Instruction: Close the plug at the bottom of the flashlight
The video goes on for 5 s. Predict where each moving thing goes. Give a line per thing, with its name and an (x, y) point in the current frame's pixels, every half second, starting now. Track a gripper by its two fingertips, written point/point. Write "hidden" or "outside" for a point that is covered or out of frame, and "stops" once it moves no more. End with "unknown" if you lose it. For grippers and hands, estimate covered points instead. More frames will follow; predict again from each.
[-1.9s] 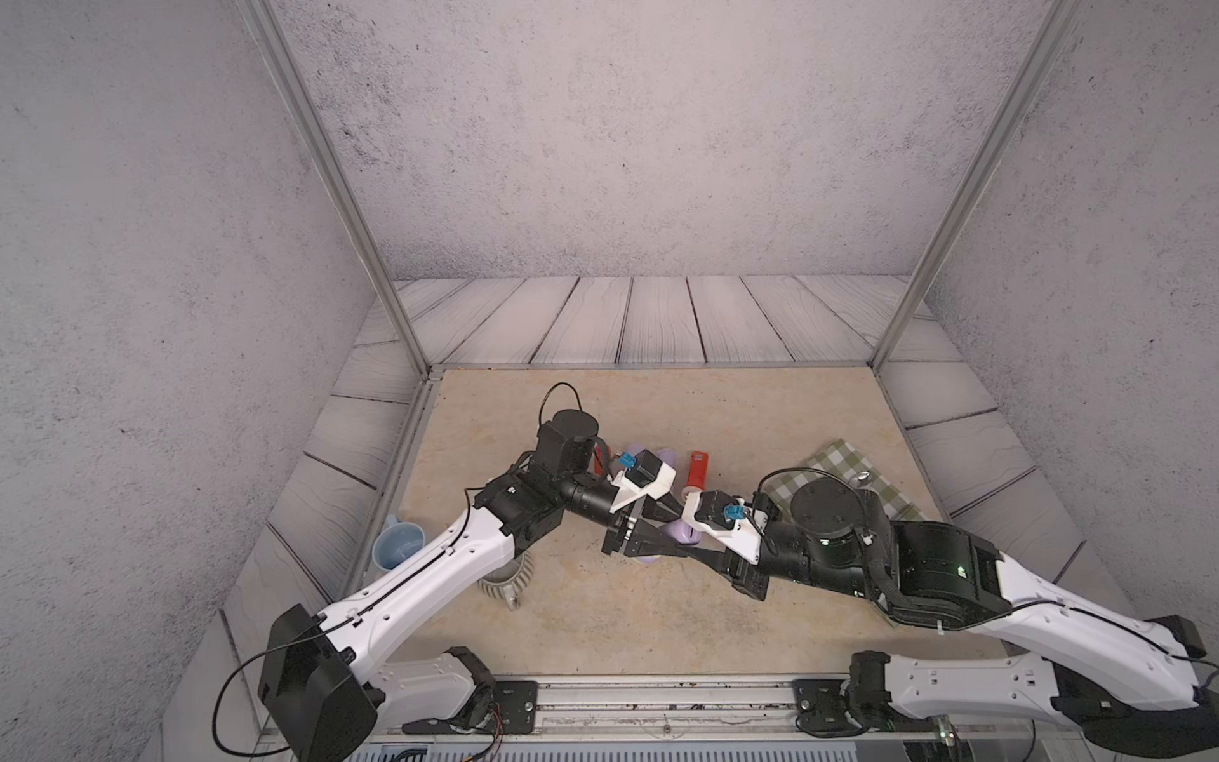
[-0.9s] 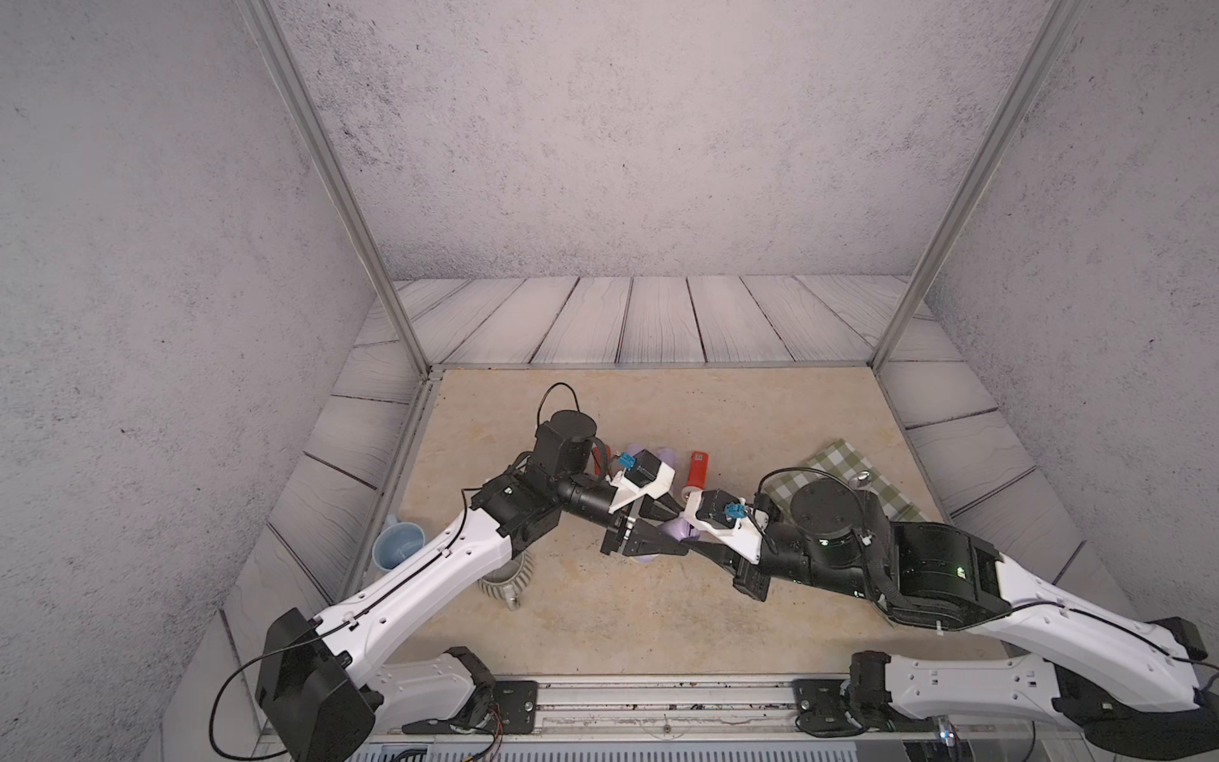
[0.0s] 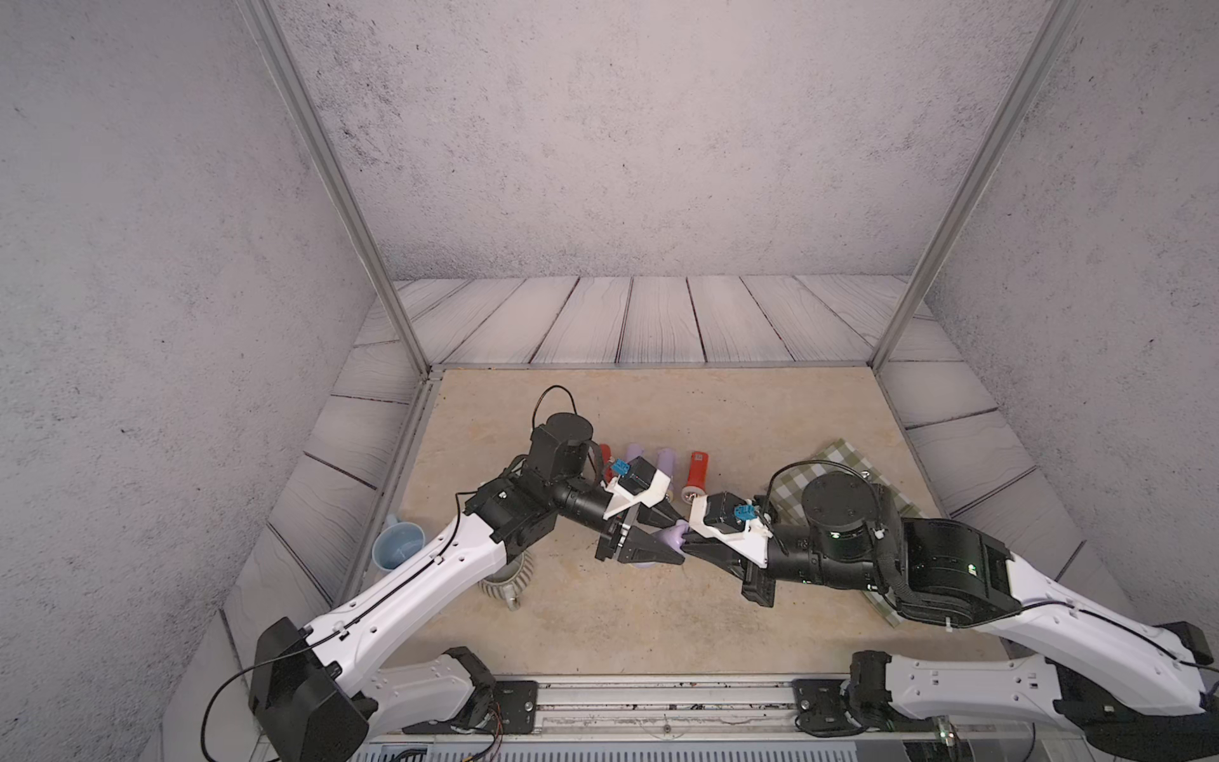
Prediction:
purple flashlight with yellow rim: (661, 543) (665, 537) (668, 526) (673, 486) (699, 452) (721, 456) (726, 473) stops
robot's left gripper: (692, 531)/(684, 556) (693, 523)/(686, 549) (695, 510)/(691, 536) (692, 460)/(700, 479) (712, 424)/(729, 432) (730, 430)/(749, 432) (725, 454)/(743, 456) (731, 462)/(749, 464) (729, 463)/(747, 465) stops
robot's right gripper: (679, 553)/(681, 544) (691, 593)/(692, 558) (736, 576)/(740, 540) (736, 581)/(744, 550) (760, 539)/(783, 515) (772, 545)/(792, 537) stops

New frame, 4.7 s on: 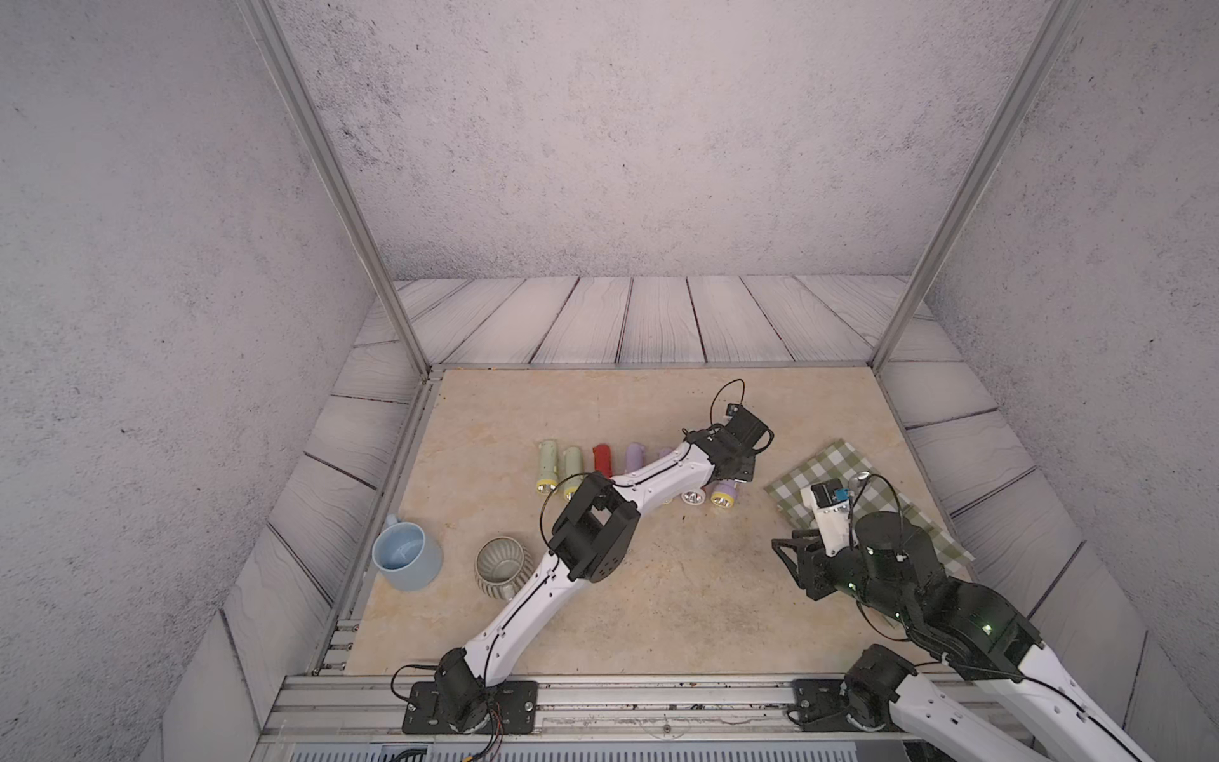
robot's left gripper: (726, 463)/(744, 465) (720, 463)/(746, 467) (723, 450)/(752, 455) (703, 405)/(736, 412) (543, 412)/(597, 414) (482, 449)/(532, 444) (447, 476)/(493, 464) (461, 473)/(506, 466) (467, 467)/(512, 463) stops
robot's right gripper: (773, 543)/(792, 535) (773, 543)/(792, 535) (772, 543)/(792, 536) (775, 541)/(801, 533) (765, 515)/(818, 503) (774, 484)/(829, 483) (816, 473)/(872, 481) (796, 474)/(846, 475) (793, 466)/(839, 467) stops

